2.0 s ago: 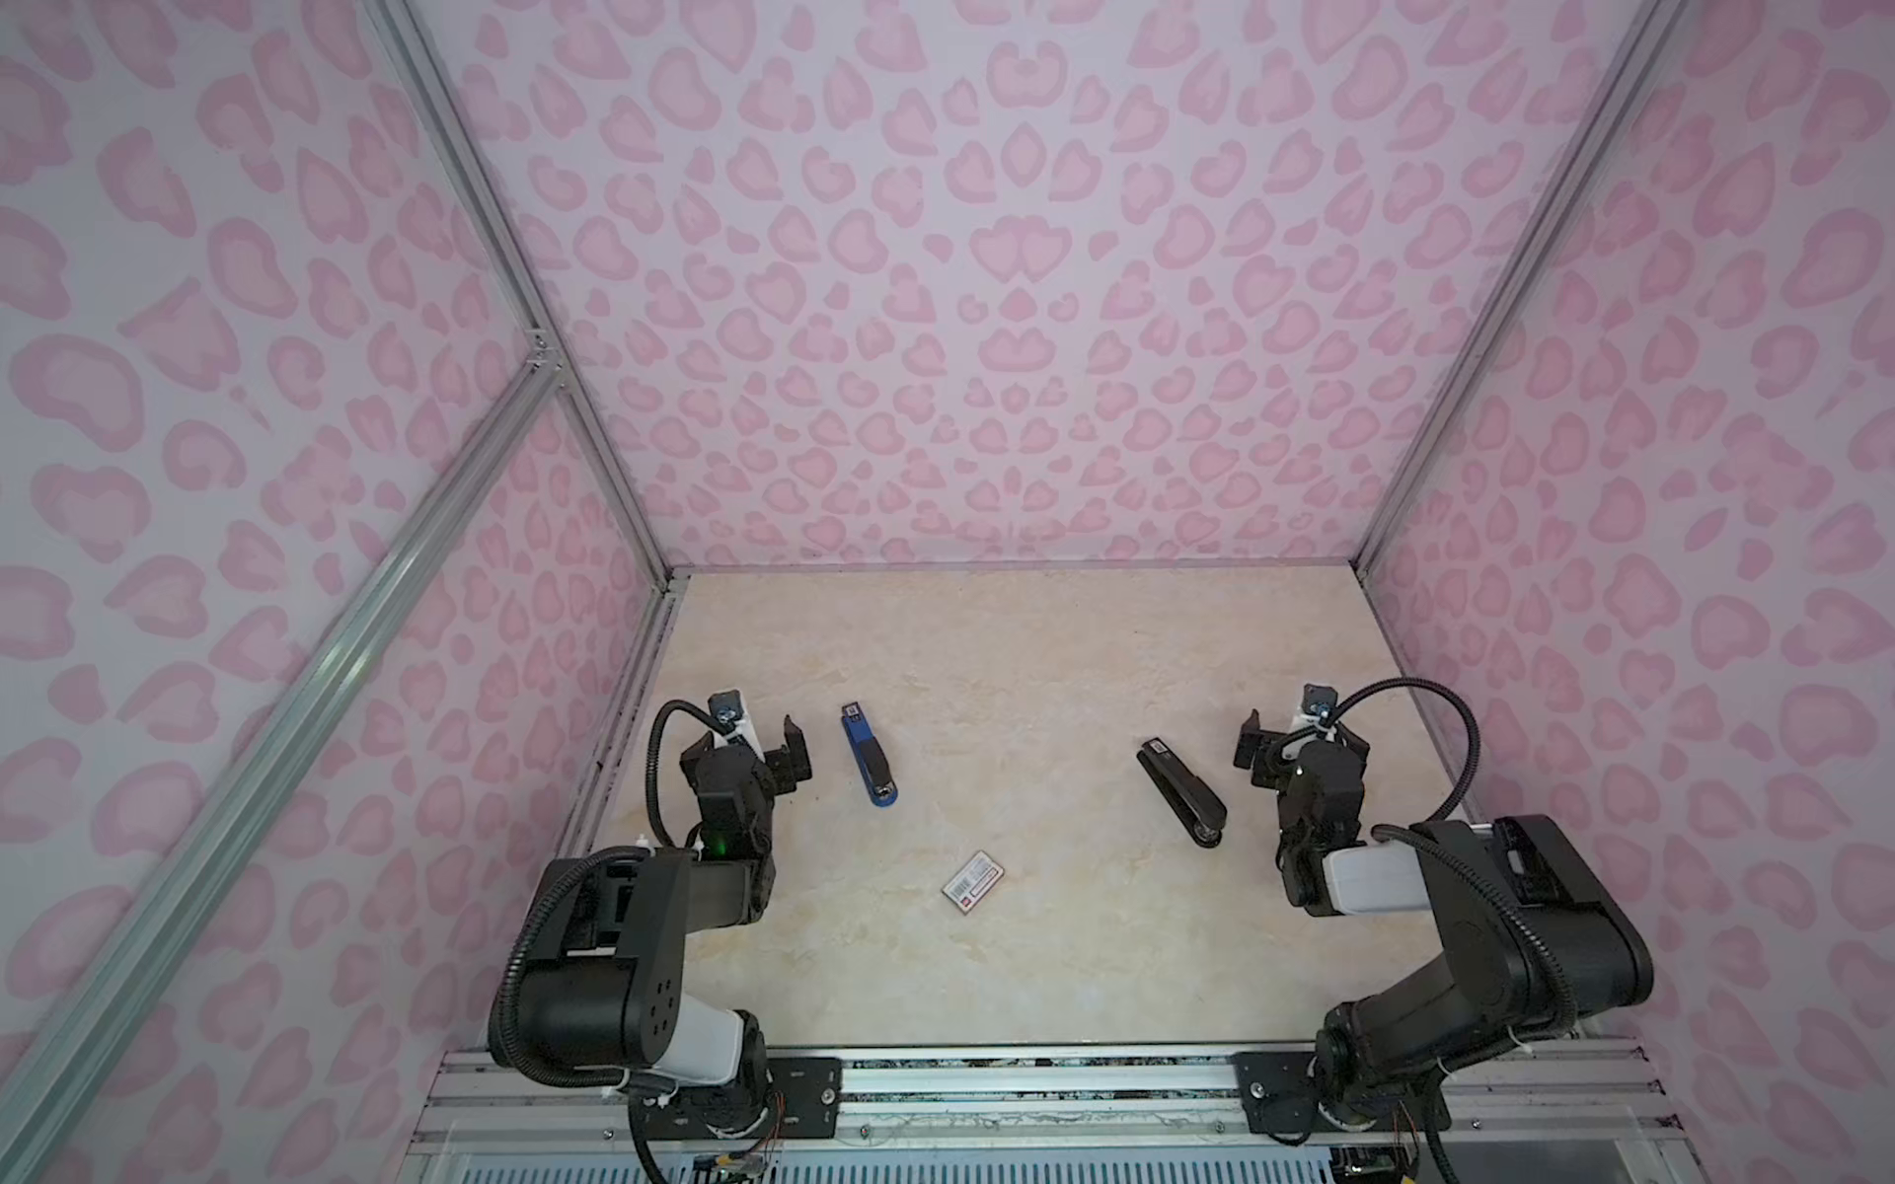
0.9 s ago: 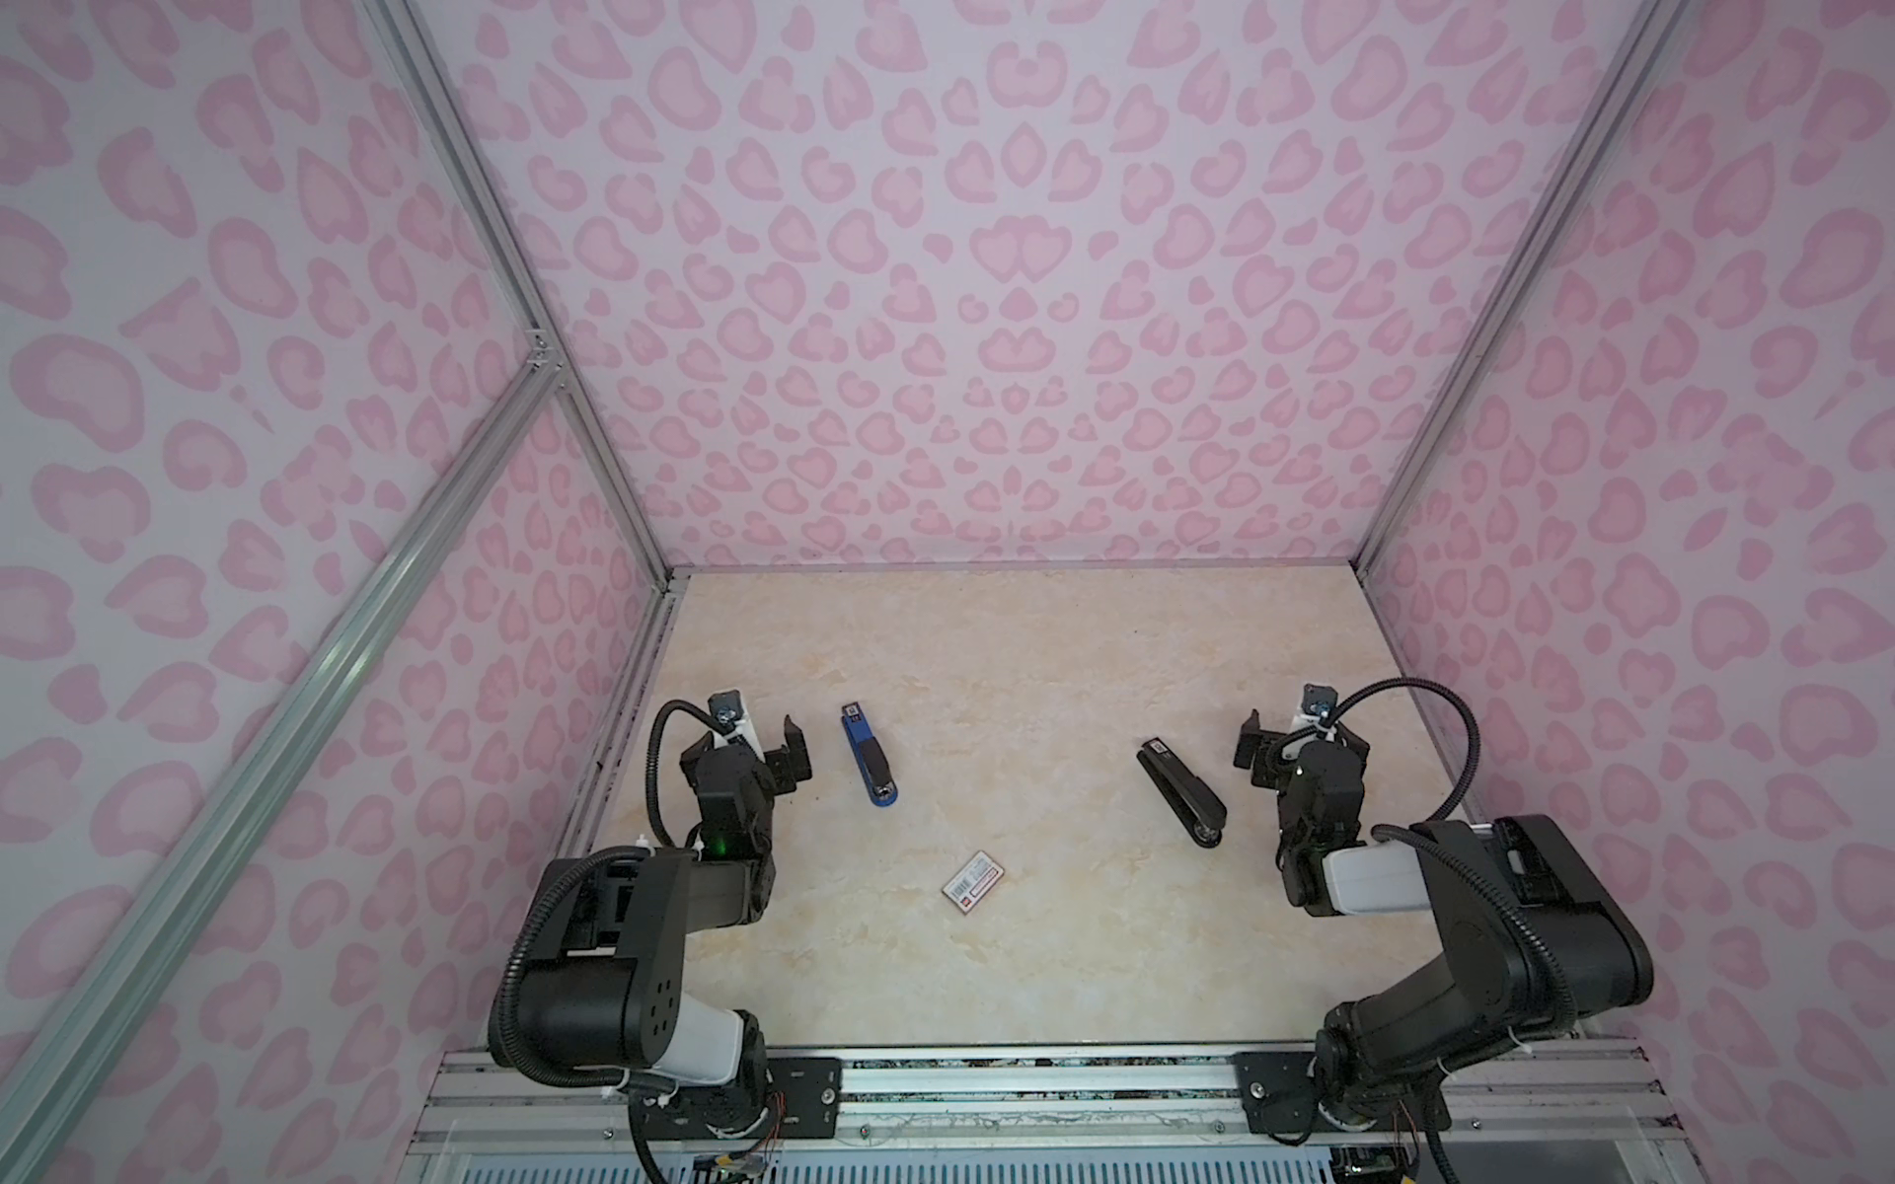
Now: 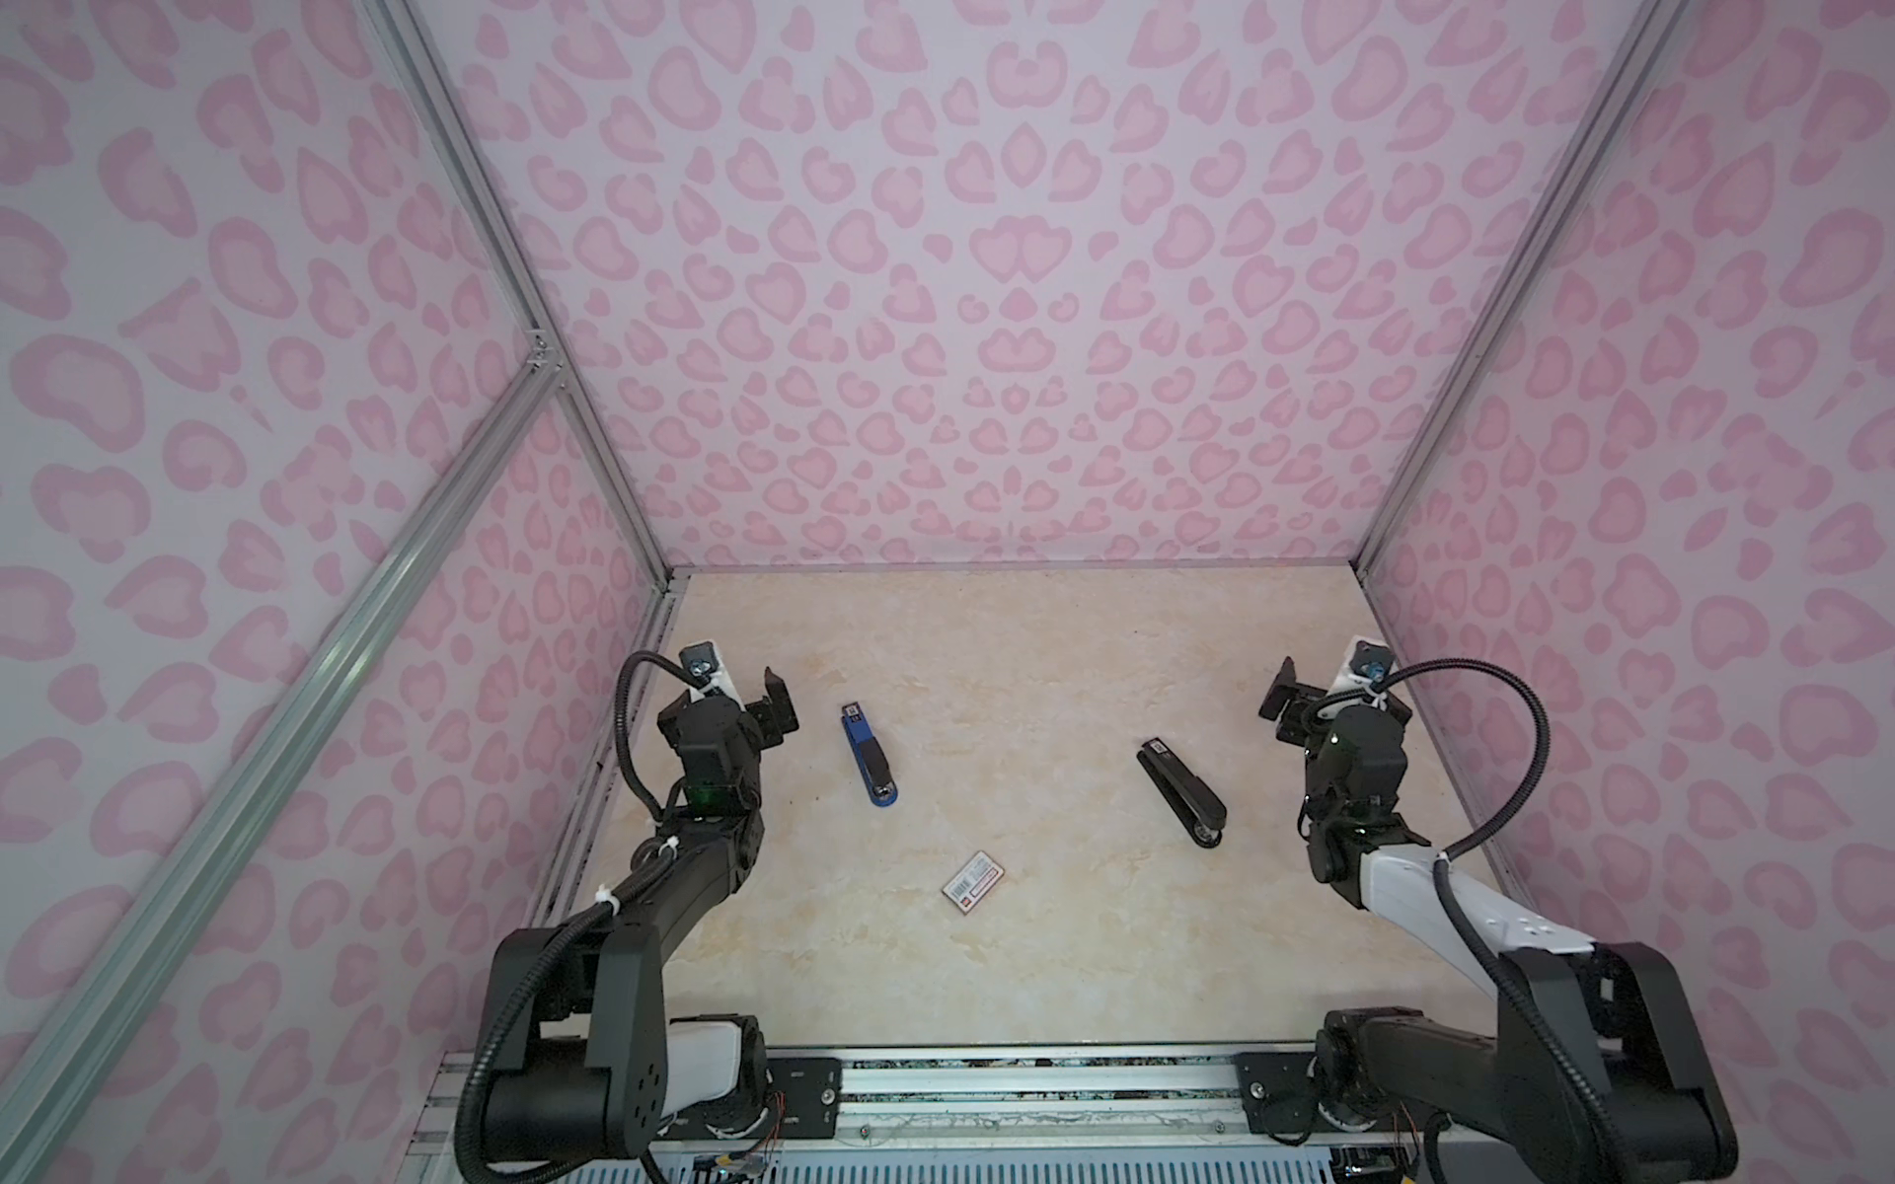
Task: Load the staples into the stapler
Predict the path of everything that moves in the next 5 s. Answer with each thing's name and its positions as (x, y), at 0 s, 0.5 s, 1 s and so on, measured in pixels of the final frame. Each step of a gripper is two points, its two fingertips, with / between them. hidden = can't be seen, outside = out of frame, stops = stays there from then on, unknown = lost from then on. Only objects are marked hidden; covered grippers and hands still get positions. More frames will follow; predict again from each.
blue stapler: (868, 752) (868, 752) (868, 752) (868, 752) (868, 752) (871, 752) (924, 746) (957, 741) (971, 737) (977, 734) (986, 746)
robot's left gripper: (692, 693)/(766, 672) (766, 703)/(810, 676) (832, 772)/(881, 743) (861, 777)/(892, 763) (867, 778)/(893, 767) (874, 774)/(889, 768) (920, 764)/(938, 756) (949, 757)/(966, 748) (961, 757)/(977, 747) (956, 749)/(973, 738) (927, 710)/(943, 700)
robot's right gripper: (1291, 661)/(1372, 683) (1270, 658)/(1305, 670) (1113, 759)/(1151, 756) (1058, 793)/(1095, 786) (1038, 806)/(1073, 797) (1035, 809)/(1065, 802) (1001, 786)/(1024, 783) (985, 780)/(1002, 780) (986, 775)/(999, 776) (996, 777)/(997, 777) (1012, 803)/(1013, 803)

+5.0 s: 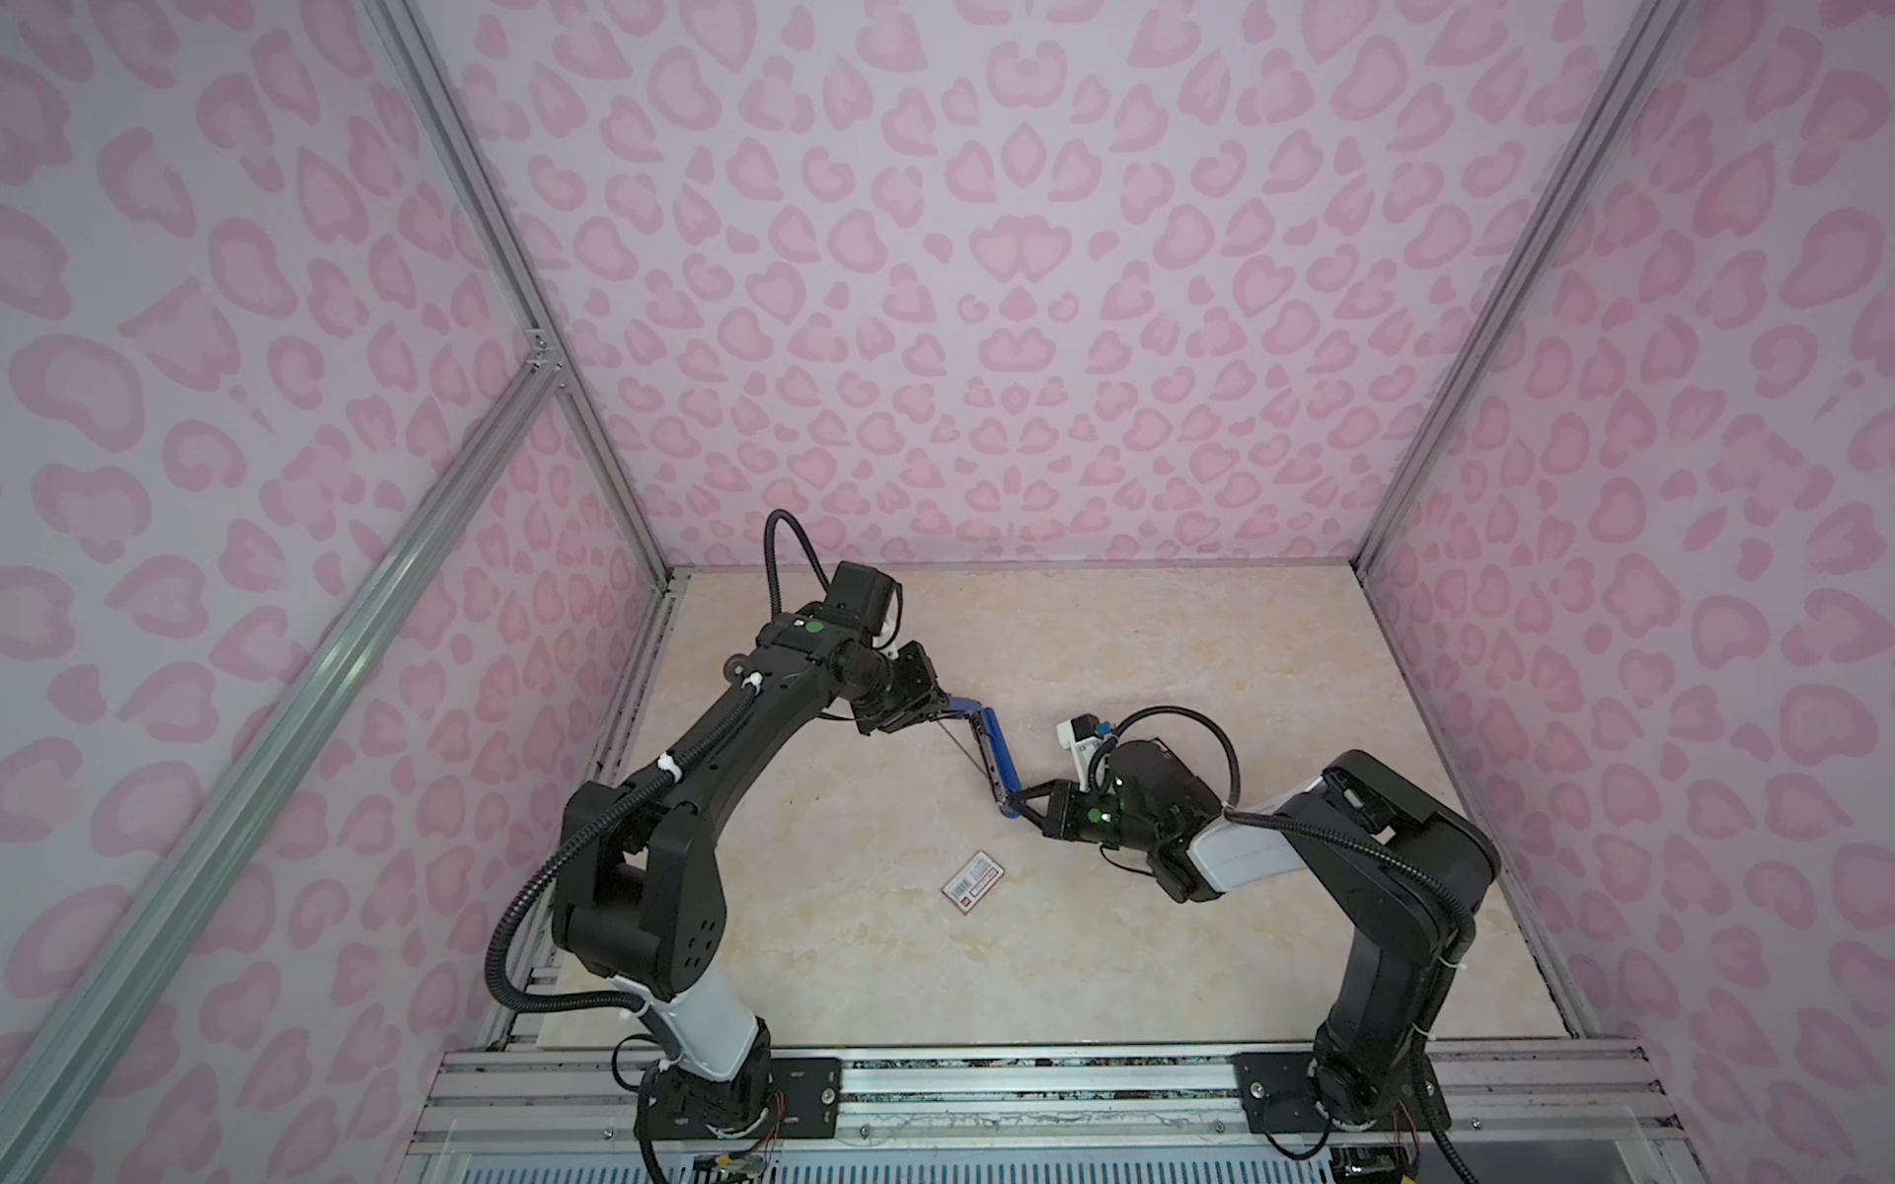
robot's left gripper: (927, 711)/(943, 700) (909, 690)/(924, 680) (896, 693)/(910, 682) (890, 695)/(903, 683) (875, 704)/(898, 686) (846, 683)/(878, 659) (843, 715)/(875, 688) (875, 756)/(911, 732) (893, 781)/(932, 764) (920, 820)/(962, 814) (947, 854)/(992, 857)
robot's right gripper: (1012, 803)/(1013, 803) (1019, 833)/(1020, 834) (1021, 834)/(1022, 834) (1020, 829)/(1021, 829) (1017, 827)/(1018, 827) (1017, 821)/(1018, 821) (1005, 786)/(1006, 787) (1014, 782)/(1024, 791) (1042, 785)/(1056, 792) (1069, 804)/(1089, 807) (1082, 823)/(1104, 826)

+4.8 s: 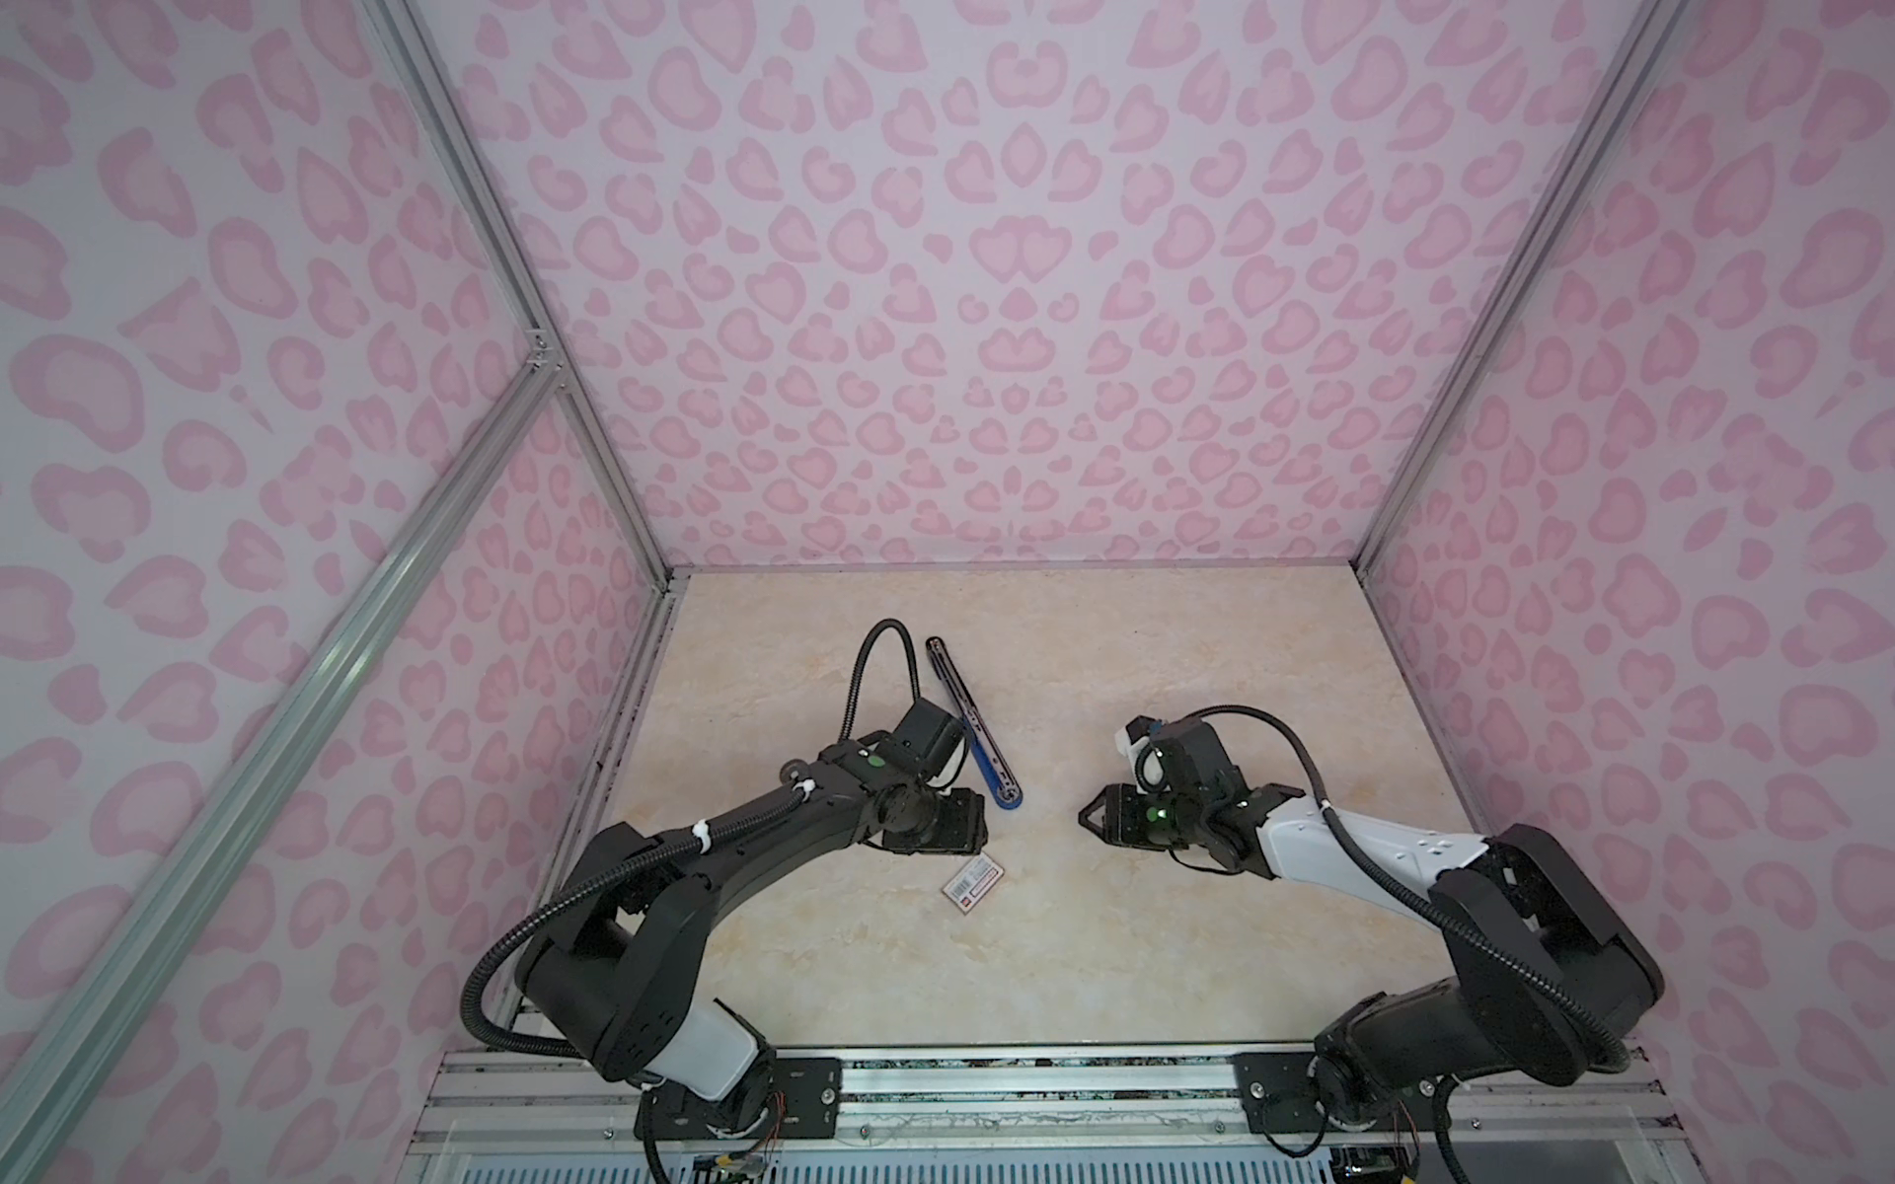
black stapler: hidden hidden hidden (1181, 790) (1181, 790) (1140, 786) (1106, 788) stops
robot's left gripper: (940, 838)/(985, 838) (958, 869)/(1002, 875) (976, 879)/(1018, 886) (975, 843)/(1020, 849) (950, 815)/(996, 814) (940, 809)/(985, 805) (958, 788)/(1004, 783) (1051, 773)/(1100, 776) (1084, 797)/(1133, 807) (1084, 804)/(1120, 814) (1086, 809)/(1105, 815)
robot's right gripper: (1080, 818)/(1101, 822) (1083, 823)/(1106, 826) (1084, 822)/(1106, 825) (1145, 778)/(1182, 781) (1187, 802)/(1226, 807) (1145, 805)/(1162, 804) (1085, 800)/(1118, 797) (1160, 813)/(1195, 819) (1176, 828)/(1209, 838) (1163, 834)/(1195, 844) (1154, 832)/(1183, 843)

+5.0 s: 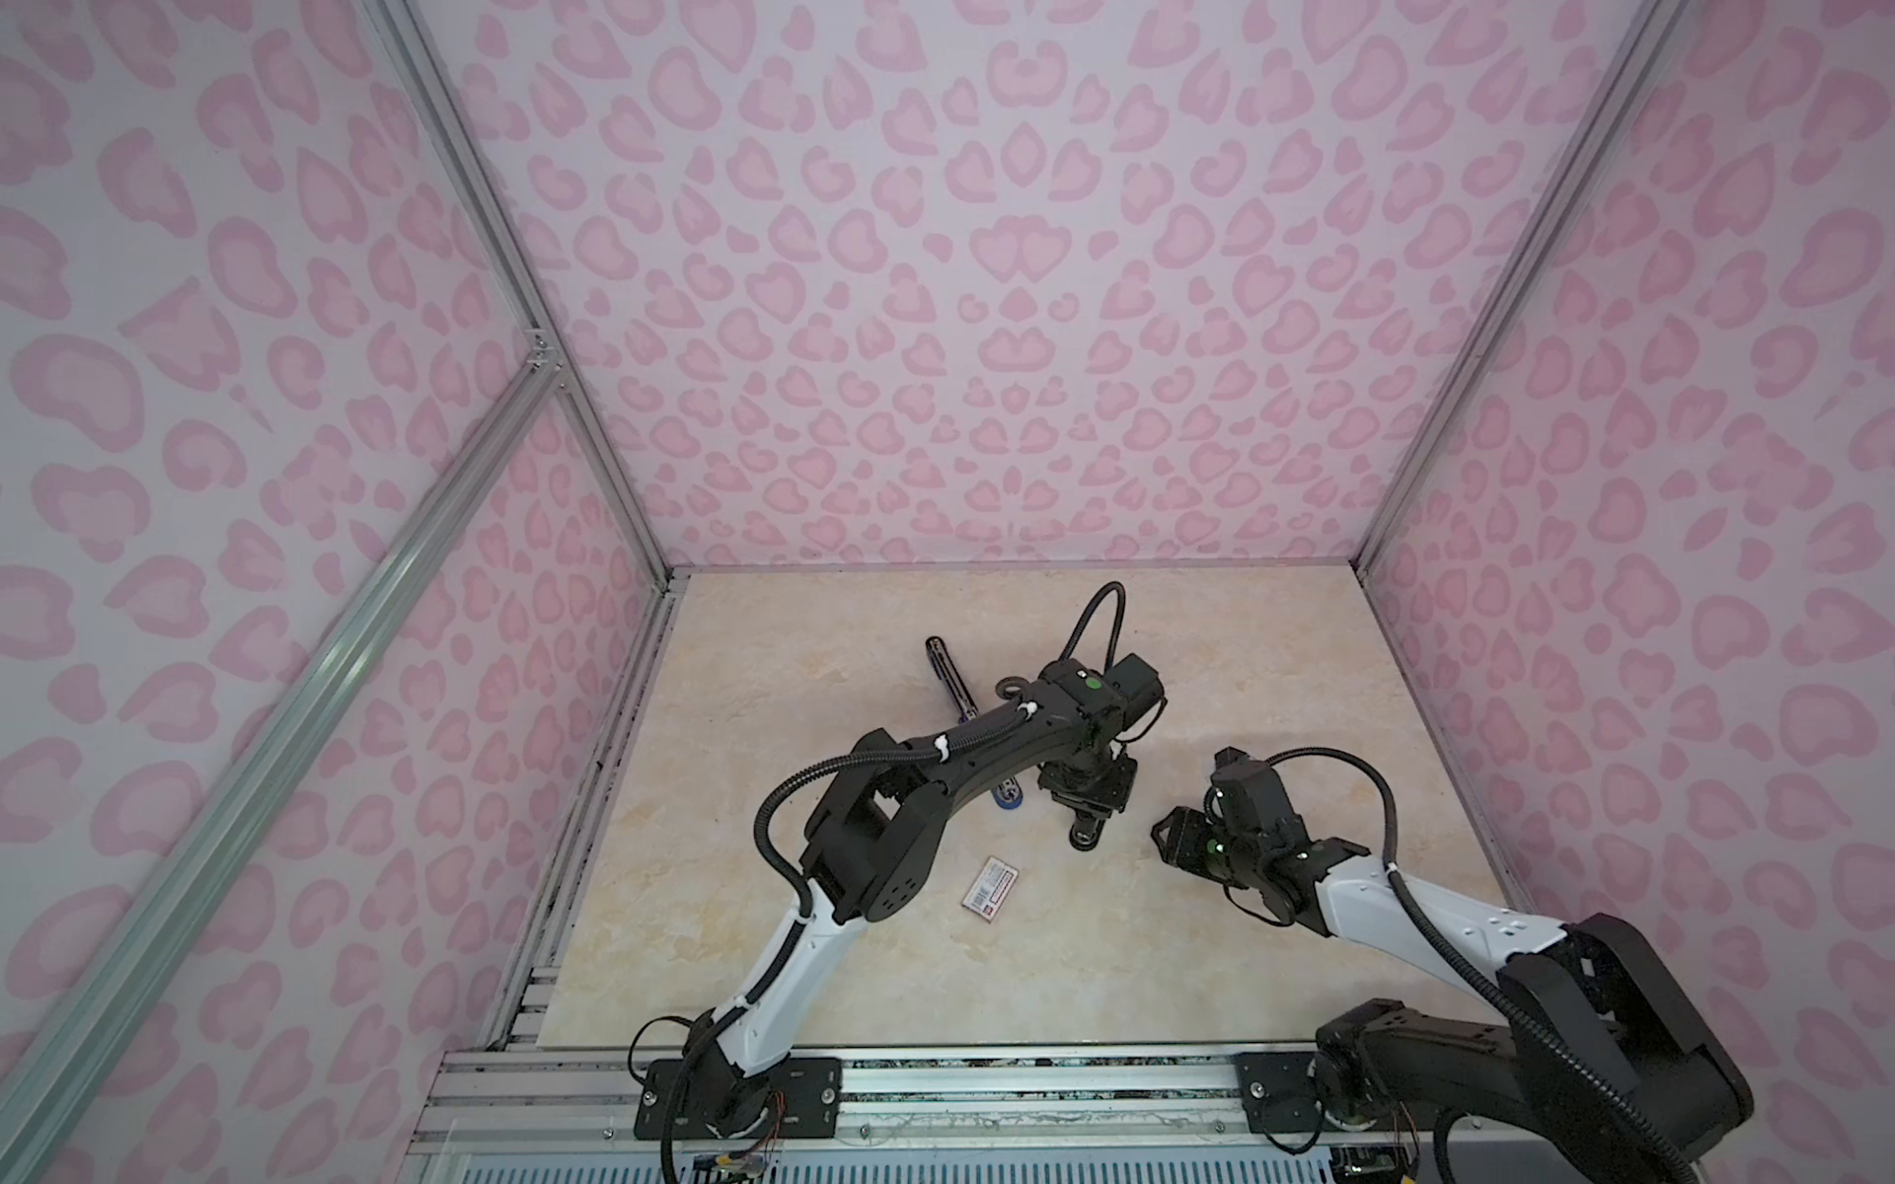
black stapler: (1099, 790) (1097, 788) (1093, 785) (1085, 779) (1080, 779) (1081, 784) (1072, 784) (1057, 787) stops
robot's left gripper: (1086, 809)/(1105, 815) (1081, 802)/(1102, 806) (1081, 797)/(1101, 800) (1075, 795)/(1096, 796) (1059, 787)/(1080, 787) (1049, 752)/(1069, 750) (1032, 701)/(1051, 698) (1014, 682)/(1031, 678) (1021, 681)/(1026, 680) (995, 663)/(1030, 655) (931, 708)/(975, 700)
robot's right gripper: (1154, 832)/(1183, 843) (1126, 823)/(1147, 831) (1095, 816)/(1111, 822) (1083, 814)/(1090, 816) (1081, 809)/(1082, 810) (1091, 834)/(1092, 834) (1094, 856)/(1095, 856) stops

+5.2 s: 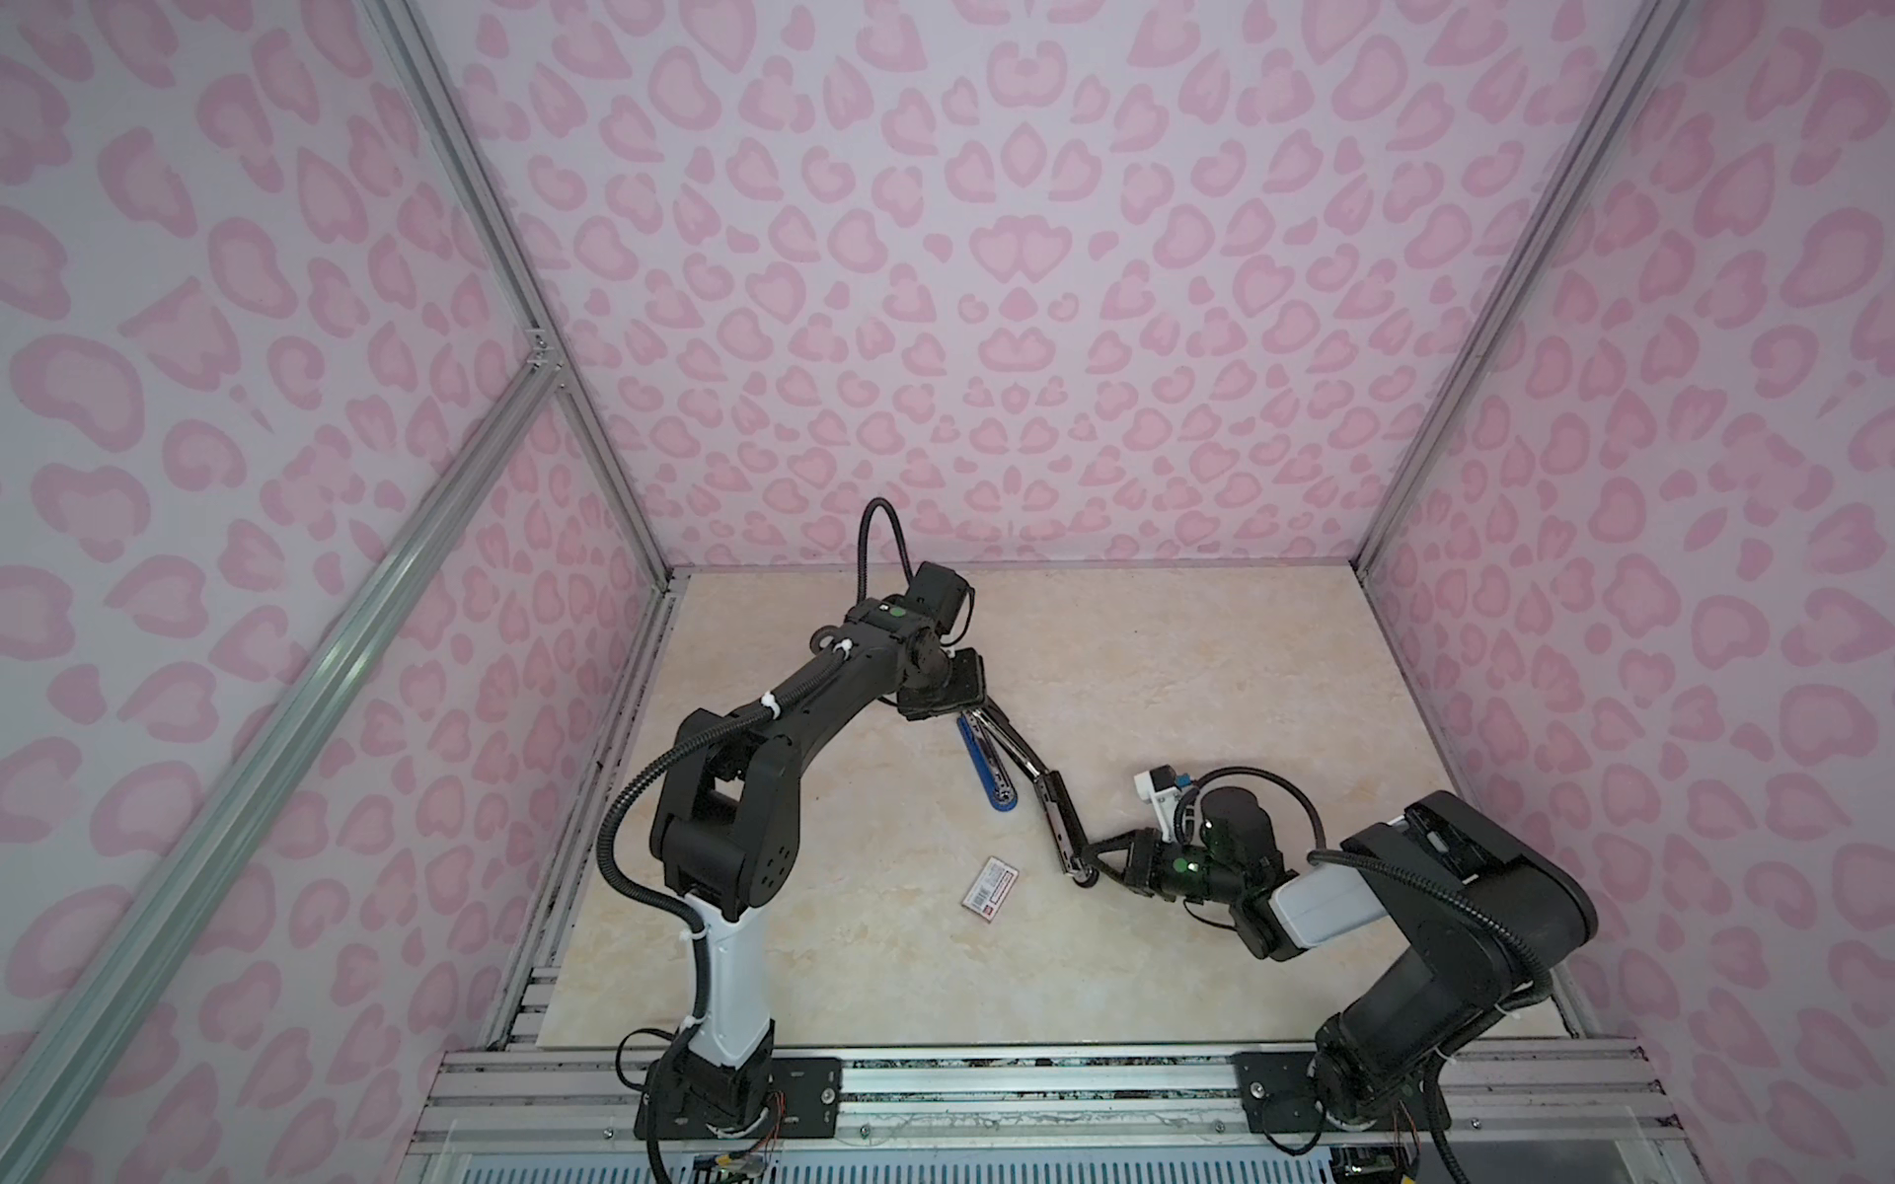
black stapler: (1045, 790) (1048, 781) (1054, 781) (1057, 781) (1066, 784) (1075, 761) (1094, 746) stops
robot's left gripper: (945, 708)/(985, 700) (990, 680)/(1007, 676) (993, 668)/(1023, 660) (993, 696)/(1009, 693) (1010, 692)/(1026, 689) (988, 693)/(1014, 688) (967, 728)/(994, 721) (971, 726)/(1000, 719) (935, 780)/(971, 772) (918, 802)/(955, 793) (915, 814)/(953, 805)
robot's right gripper: (1087, 858)/(1088, 858) (1094, 860)/(1094, 860) (1099, 858)/(1100, 859) (1098, 855)/(1098, 856) (1098, 855)/(1098, 855) (1099, 827)/(1099, 828) (1109, 802)/(1110, 806) (1137, 795)/(1151, 809) (1113, 787)/(1144, 795) (1084, 785)/(1112, 789) (1098, 760)/(1112, 761)

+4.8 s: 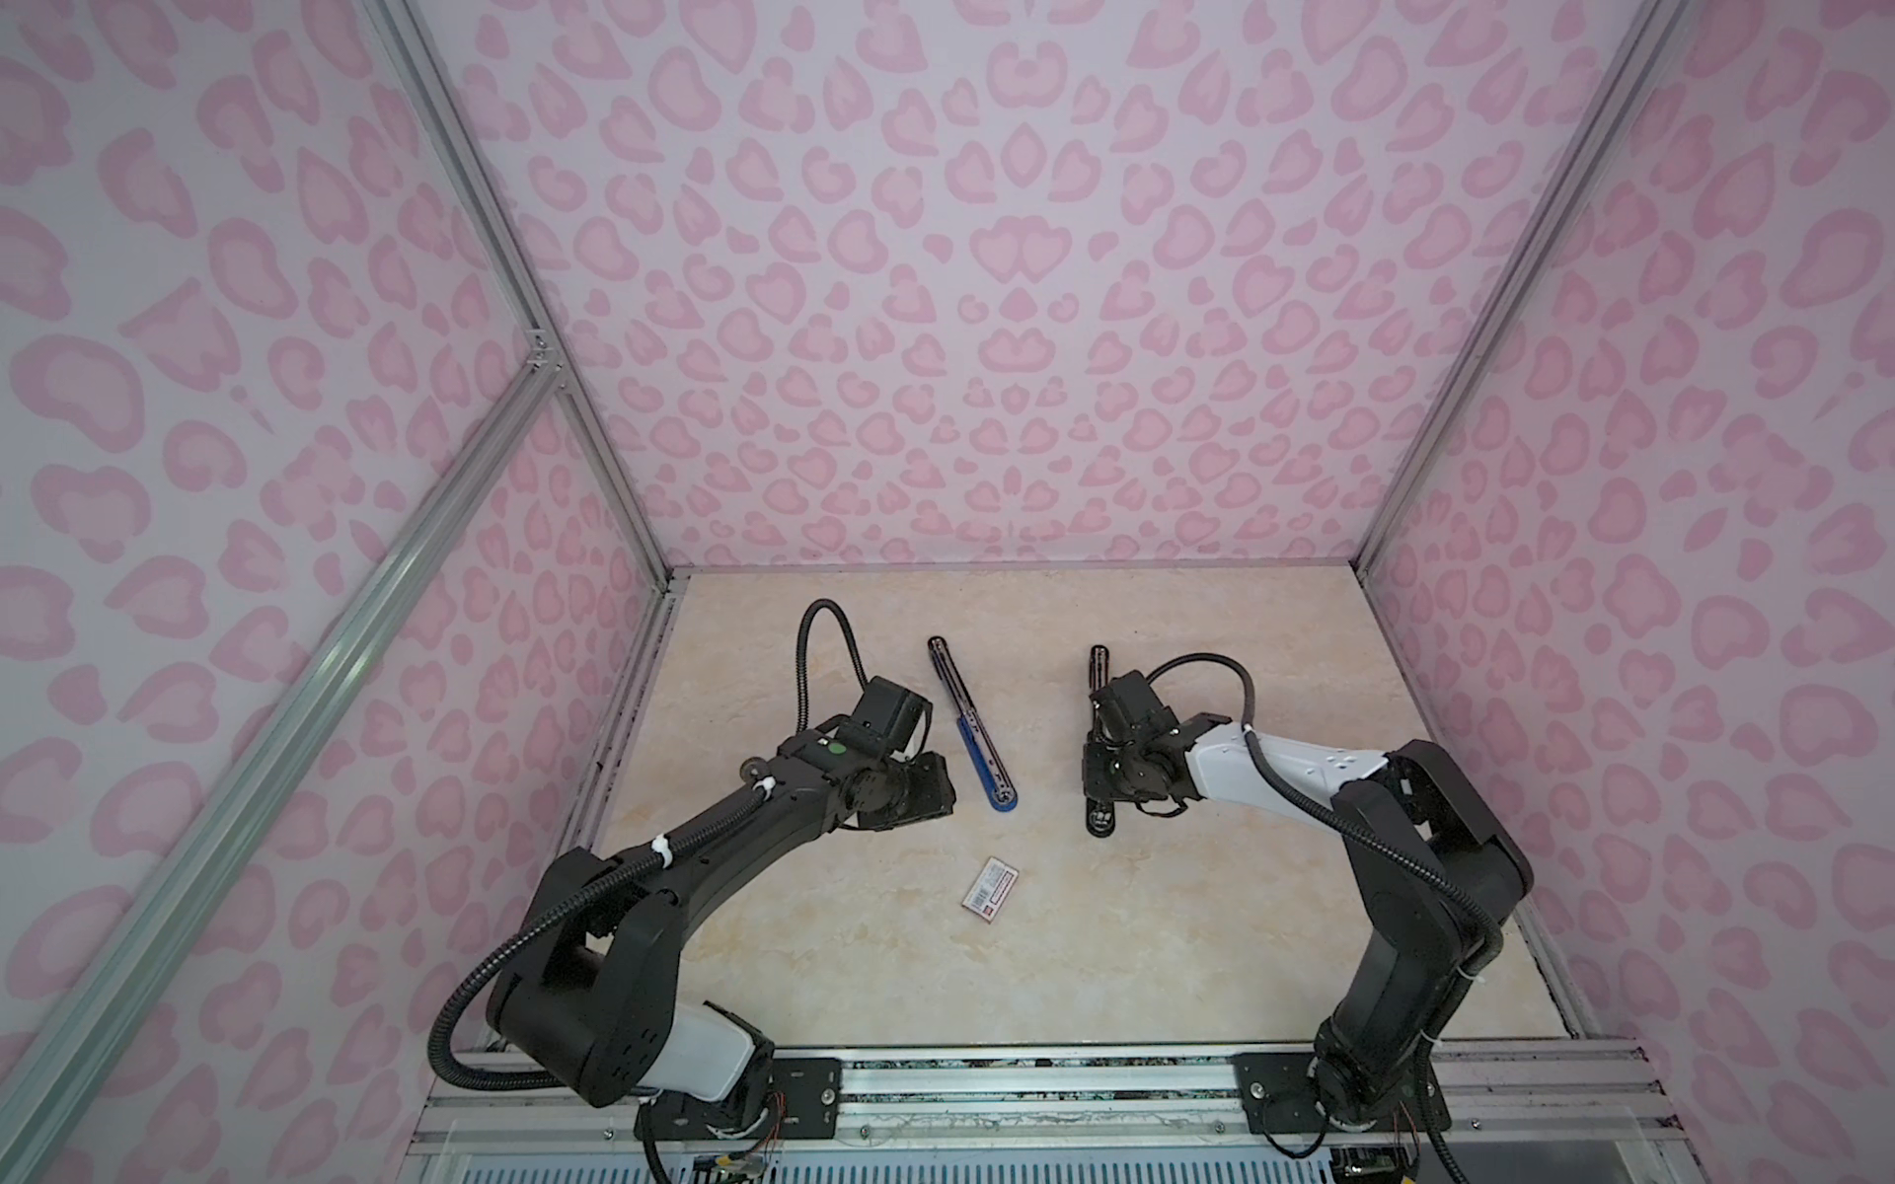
white and red staple box: (989, 888) (989, 888) (989, 888) (989, 888) (1001, 873) (1018, 855) (1009, 860) (997, 864) (1004, 867) stops
robot's left gripper: (917, 806)/(954, 797) (918, 827)/(956, 819) (941, 850)/(983, 848) (965, 917)/(1005, 919) (980, 901)/(1019, 904) (986, 853)/(1024, 856) (965, 860)/(1004, 861) (958, 871)/(990, 870) (981, 867)/(986, 866) stops
robot's right gripper: (1091, 778)/(1108, 779) (1103, 741)/(1113, 741) (1100, 729)/(1129, 729) (1112, 786)/(1140, 785) (1100, 801)/(1127, 800) (1078, 832)/(1101, 830) (1039, 850)/(1060, 845) (1035, 863)/(1055, 858) (1044, 861)/(1065, 857) (1033, 862)/(1053, 860) (1048, 868)/(1059, 867)

